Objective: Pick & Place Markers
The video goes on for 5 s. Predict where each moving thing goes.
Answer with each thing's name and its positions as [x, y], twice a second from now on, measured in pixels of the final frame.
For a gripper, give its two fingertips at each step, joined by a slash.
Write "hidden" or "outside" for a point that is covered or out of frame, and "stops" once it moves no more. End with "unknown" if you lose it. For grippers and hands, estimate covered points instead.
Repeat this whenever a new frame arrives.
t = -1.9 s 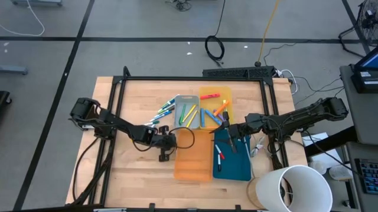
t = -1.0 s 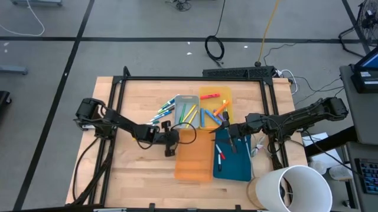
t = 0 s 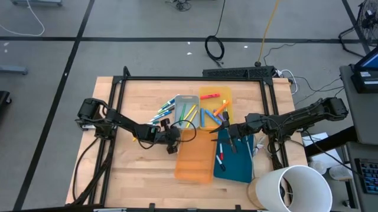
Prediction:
gray tray: [187, 112] [186, 113] [186, 117] [185, 120] [179, 120] [178, 120] [178, 120] [180, 120] [183, 120] stops
orange tray: [196, 156] [196, 158] [195, 162] [195, 167] stops
white marker with black cap: hidden [178, 153] [176, 157] [174, 161] [173, 171] [171, 174] stops
black and white pen: [164, 112] [164, 112] [163, 112] [163, 112] [163, 112] [161, 108] [158, 102] [155, 99] stops
green and white pen: [167, 108] [167, 108] [167, 108] [167, 108] [167, 108] [165, 103] [162, 96] [161, 91] stops
robot's left gripper: [177, 134]/[177, 134] [182, 142]/[182, 142] [177, 152]/[177, 153] [172, 155]/[172, 155] [168, 161]/[168, 161] [160, 168]/[160, 168] [159, 132]/[159, 133] [161, 118]/[161, 118] [168, 108]/[168, 108] [169, 103]/[169, 103] [168, 116]/[168, 116]

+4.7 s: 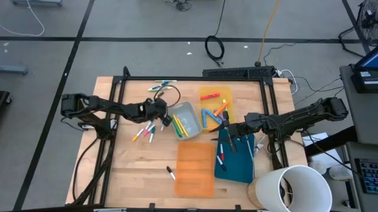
gray tray: [184, 121] [183, 119] [182, 117] [182, 117] [182, 117] [184, 116] [188, 116] stops
robot's left gripper: [167, 109]/[167, 109] [172, 120]/[172, 120] [173, 103]/[173, 104] [174, 113]/[174, 113] [165, 137]/[165, 137] [172, 127]/[172, 127] [172, 121]/[172, 121] [176, 116]/[176, 116] [176, 128]/[176, 128] [177, 152]/[177, 152] [175, 168]/[175, 168]
robot's right gripper: [211, 139]/[210, 133] [211, 139]/[210, 133] [211, 139]/[209, 133] [211, 139]/[210, 133] [211, 139]/[209, 133] [211, 139]/[210, 133] [211, 139]/[209, 133] [211, 139]/[209, 133] [211, 139]/[209, 133] [214, 153]/[213, 147] [212, 149]/[211, 145]

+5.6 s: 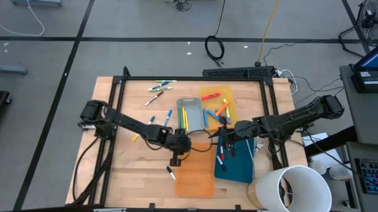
orange tray: [195, 169] [195, 164] [195, 158] stops
robot's left gripper: [188, 151]/[188, 151] [189, 141]/[189, 141] [196, 133]/[196, 133] [192, 136]/[192, 136] [162, 161]/[161, 162] [167, 162]/[166, 165] [169, 170]/[167, 173] [173, 161]/[171, 164] [171, 166]/[169, 169] stops

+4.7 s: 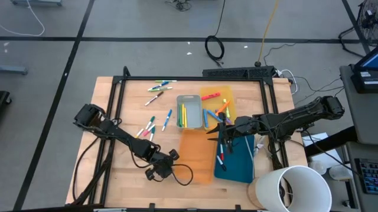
white marker with black cap: [172, 174] [174, 173] [172, 158] [173, 144] [181, 134] [185, 130] [185, 131] [185, 129] [194, 130] [225, 146] [226, 151]
robot's left gripper: [172, 170]/[169, 173] [169, 168]/[167, 171] [157, 162]/[156, 163] [174, 136]/[173, 138] [187, 133]/[186, 135] [188, 131]/[187, 132] [188, 130]/[187, 132] [188, 129]/[187, 131] [186, 113]/[188, 126] [170, 105]/[175, 117] [170, 105]/[174, 115]
robot's right gripper: [208, 138]/[207, 134] [208, 138]/[207, 134] [208, 138]/[207, 134] [202, 134]/[202, 130] [191, 130]/[191, 123] [190, 137]/[188, 128] [188, 136]/[187, 130] [188, 132]/[188, 131] [193, 129]/[193, 129] [223, 147]/[222, 147] [225, 150]/[224, 146]

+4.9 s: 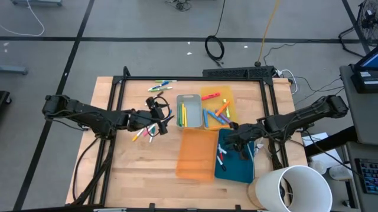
white marker with black cap: [226, 152] [232, 149] [235, 148] stops
white marker with yellow cap: [138, 135] [138, 135] hidden hidden hidden hidden hidden [176, 130] [184, 132] stops
robot's left gripper: [170, 105]/[174, 115] [165, 109]/[169, 119] [149, 125]/[154, 132] [132, 130]/[137, 135] [133, 136]/[138, 140] [135, 137]/[138, 140] [143, 135]/[143, 136] [177, 129]/[178, 130] [187, 132]/[186, 133] stops
robot's right gripper: [225, 150]/[225, 146] [218, 150]/[216, 145] [214, 146]/[213, 140] [210, 145]/[208, 139] [210, 144]/[208, 139] [210, 144]/[208, 139] [209, 144]/[207, 139] [201, 141]/[200, 135] [191, 136]/[190, 127] [182, 140]/[181, 132] [183, 137]/[183, 136]

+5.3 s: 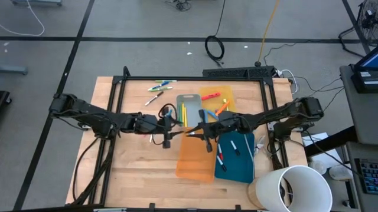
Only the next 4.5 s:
white marker with yellow cap: [187, 134] [217, 150] hidden [236, 163] [240, 167] [242, 169] stops
white marker with dark green cap: hidden hidden hidden hidden [150, 123] [150, 123] [150, 123] [149, 123] [149, 123] [163, 124]
robot's left gripper: [184, 124]/[184, 132] [172, 113]/[175, 126] [165, 114]/[168, 124] [165, 114]/[168, 123] [153, 117]/[158, 125] [144, 118]/[150, 124] [145, 119]/[151, 125] [143, 121]/[148, 127] [145, 125]/[146, 126] [165, 121]/[165, 123]
robot's right gripper: [186, 135]/[186, 135] [214, 153]/[214, 153] [226, 156]/[226, 156] [223, 156]/[221, 150] [214, 154]/[211, 147] [210, 149]/[207, 142] [210, 149]/[207, 142] [210, 149]/[207, 142] [210, 149]/[207, 142] [208, 146]/[206, 139]

